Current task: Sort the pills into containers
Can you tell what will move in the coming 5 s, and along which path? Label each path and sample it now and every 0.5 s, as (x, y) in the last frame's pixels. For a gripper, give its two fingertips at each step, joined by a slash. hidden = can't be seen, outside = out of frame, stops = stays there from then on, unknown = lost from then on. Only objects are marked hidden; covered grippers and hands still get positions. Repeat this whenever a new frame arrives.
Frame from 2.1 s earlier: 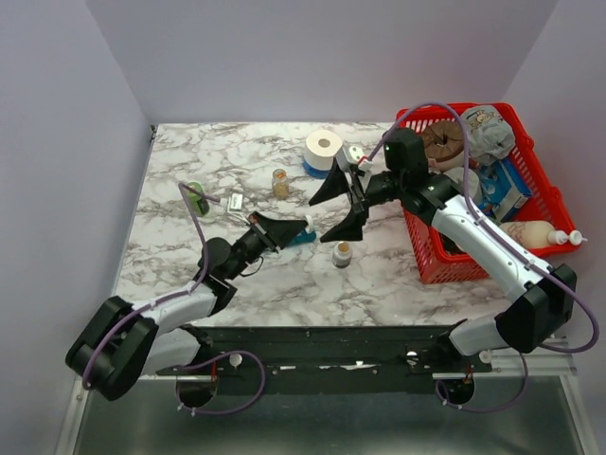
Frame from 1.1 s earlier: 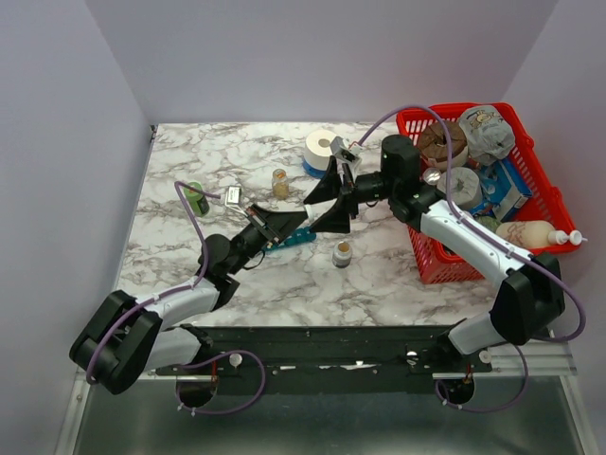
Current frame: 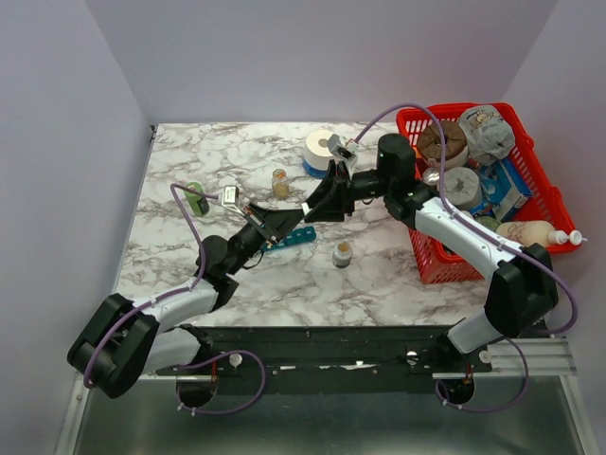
white bottle cap: (305, 209) hidden hidden (342, 249) stops
robot's left gripper: (305, 208)/(305, 208) (282, 213)/(285, 214) (254, 225)/(278, 225) (236, 234)/(263, 231) stops
robot's right gripper: (304, 218)/(302, 208) (308, 219)/(307, 208) (336, 226)/(338, 215) (340, 250)/(342, 239) (342, 250)/(344, 239) stops

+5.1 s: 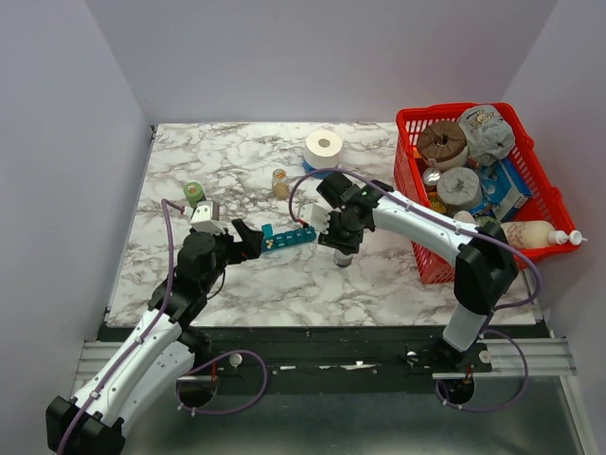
robot's left gripper: (233, 235)/(261, 232) (233, 235)/(261, 232) (233, 235)/(261, 232) (233, 235)/(260, 232) (231, 234)/(259, 231) (231, 234)/(259, 231) (232, 235)/(260, 232) (242, 239)/(267, 238) (289, 254)/(310, 272) (306, 246)/(328, 270) (322, 234)/(346, 256)
robot's right gripper: (346, 252)/(347, 239) (344, 251)/(346, 238) (344, 256)/(346, 239) (339, 261)/(343, 232) (344, 260)/(345, 229) (342, 260)/(344, 230) (341, 264)/(343, 237) (341, 263)/(343, 243) (340, 262)/(342, 246) (334, 257)/(336, 241) (331, 258)/(333, 243)

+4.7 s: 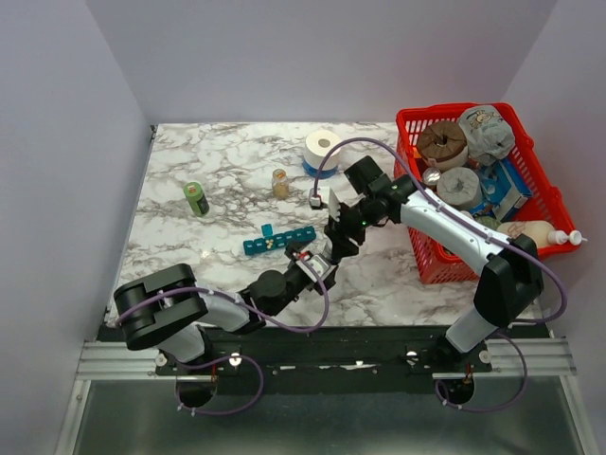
white bottle cap: (332, 245) hidden hidden hidden hidden (329, 243) (327, 240) (327, 248) (325, 258) stops
white pill bottle with dark label: (329, 250) hidden hidden hidden hidden (326, 249) (323, 247) (322, 255) (320, 265) stops
robot's left gripper: (315, 240)/(338, 263) (325, 233)/(348, 255) (332, 237)/(347, 251) (332, 236)/(347, 251) (332, 237)/(347, 251) (327, 240)/(341, 253) (322, 241)/(337, 254) (322, 247)/(335, 262) (325, 258)/(335, 275) stops
robot's right gripper: (332, 257)/(334, 241) (330, 260)/(332, 244) (330, 259)/(332, 244) (329, 258)/(331, 243) (329, 260)/(331, 242) (326, 260)/(329, 235) (328, 255)/(329, 227) (340, 256)/(334, 224) (342, 269)/(328, 235) (332, 274)/(320, 243) (329, 269)/(317, 239)

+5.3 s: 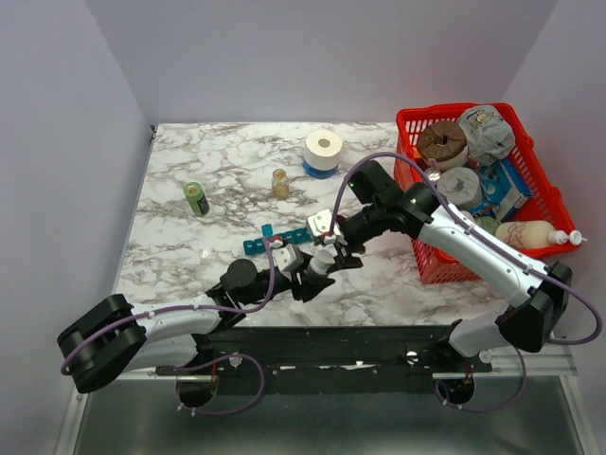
white bottle cap: (324, 257) (326, 261) (326, 264) (322, 262) (318, 257) (313, 252) (317, 257) (320, 262) (311, 250) (304, 242) (312, 251)
white pill bottle with dark label: (319, 265) (321, 269) (320, 271) (317, 269) (313, 265) (310, 261) (312, 265) (315, 270) (307, 258) (301, 251) (308, 260)
robot's left gripper: (327, 261)/(335, 279) (330, 266)/(336, 283) (330, 269)/(336, 287) (321, 261)/(329, 278) (315, 251)/(325, 267) (319, 254)/(327, 272) (326, 267)/(330, 285) (326, 268)/(330, 286) (315, 252)/(324, 269) (305, 237)/(318, 251) (318, 257)/(325, 275)
robot's right gripper: (327, 271)/(316, 245) (329, 273)/(321, 258) (328, 277)/(321, 263) (318, 270)/(314, 256) (313, 269)/(312, 244) (335, 268)/(319, 232) (332, 278)/(308, 248) (327, 279)/(311, 258) (312, 260)/(306, 246) (305, 254)/(305, 229) (338, 269)/(317, 232)

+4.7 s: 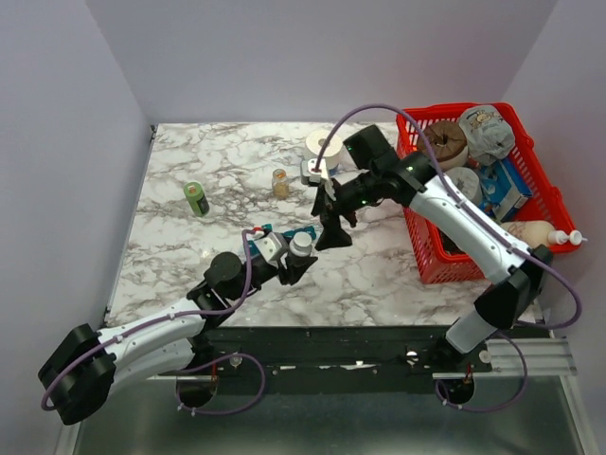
white bottle cap: (302, 240) (319, 259) (322, 261) (312, 249) (307, 241) (315, 251) (322, 258) (317, 250) (312, 241) (316, 249) (321, 257)
white pill bottle with dark label: (299, 249) (314, 267) (317, 268) (309, 258) (304, 250) (311, 259) (317, 266) (312, 258) (308, 250) (312, 257) (316, 264)
robot's left gripper: (306, 241)/(318, 256) (325, 263)/(330, 282) (328, 266)/(332, 284) (319, 251)/(327, 268) (310, 237)/(322, 251) (325, 260)/(330, 279) (329, 264)/(333, 282) (324, 256)/(331, 273) (314, 239)/(325, 254) (323, 258)/(328, 276) (327, 260)/(331, 279)
robot's right gripper: (317, 248)/(313, 216) (330, 274)/(307, 244) (328, 277)/(312, 256) (313, 257)/(308, 243) (306, 242)/(310, 214) (338, 271)/(315, 237) (326, 271)/(314, 255) (317, 260)/(311, 247) (309, 246)/(310, 219) (331, 265)/(309, 231) (325, 272)/(309, 252)

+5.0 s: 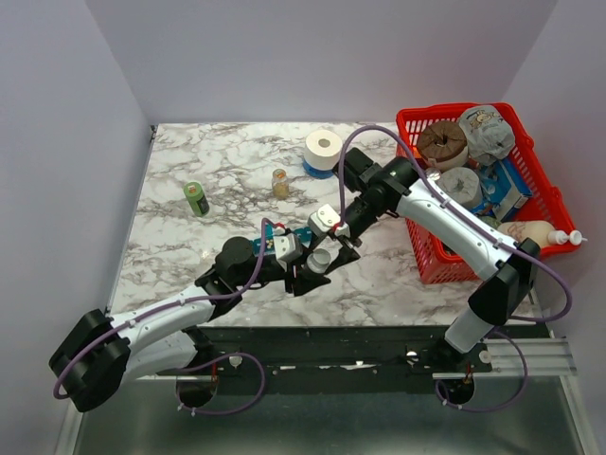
white bottle cap: (321, 257) (312, 250) (309, 246) (323, 238) (338, 230) (349, 223) stops
white pill bottle with dark label: (316, 264) (308, 259) (305, 254) (320, 245) (336, 236) (348, 229) stops
robot's left gripper: (327, 260)/(331, 279) (314, 252)/(323, 269) (303, 238)/(320, 260) (272, 222)/(299, 239) (234, 208)/(265, 219) (233, 228)/(253, 245) (245, 240)/(245, 240) (242, 234)/(258, 247) (245, 230)/(257, 247) (246, 241)/(255, 258) (248, 242)/(254, 253)
robot's right gripper: (325, 272)/(309, 252) (312, 260)/(306, 247) (307, 253)/(306, 240) (341, 235)/(346, 224) (341, 234)/(353, 212) (303, 199)/(304, 196) (277, 210)/(277, 210) (272, 211)/(274, 209) stops

